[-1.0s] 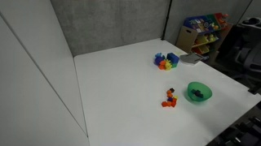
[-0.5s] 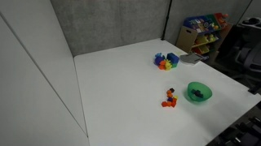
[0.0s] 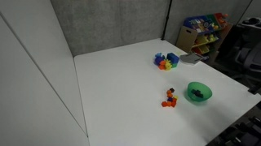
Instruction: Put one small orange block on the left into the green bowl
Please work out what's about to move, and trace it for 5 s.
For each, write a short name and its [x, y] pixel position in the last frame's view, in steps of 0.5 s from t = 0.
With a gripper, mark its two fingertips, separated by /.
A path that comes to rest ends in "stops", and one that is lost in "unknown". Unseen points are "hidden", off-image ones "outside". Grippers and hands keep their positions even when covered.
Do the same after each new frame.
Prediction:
gripper: outside [249, 68]/[247, 79] [217, 77]/[215, 87] [200, 82]/[198, 92] [182, 83]/[182, 93] [178, 83]/[179, 93] [173, 89]/[175, 100] [170, 95]/[173, 107] [165, 97]/[169, 108] [163, 99]/[166, 109] [162, 102]/[163, 106]

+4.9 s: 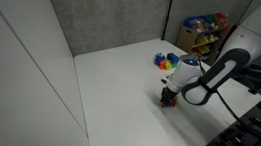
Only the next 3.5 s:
small orange block: [164, 104] [162, 99] [173, 90] [184, 81] [199, 82] [202, 91] stops
gripper: [162, 102]/[163, 107] [160, 98]/[161, 102] [164, 86]/[165, 90] [181, 78]/[181, 81] [198, 80]/[198, 82] [205, 81]/[205, 88] [210, 75]/[208, 83] [223, 66]/[216, 72]

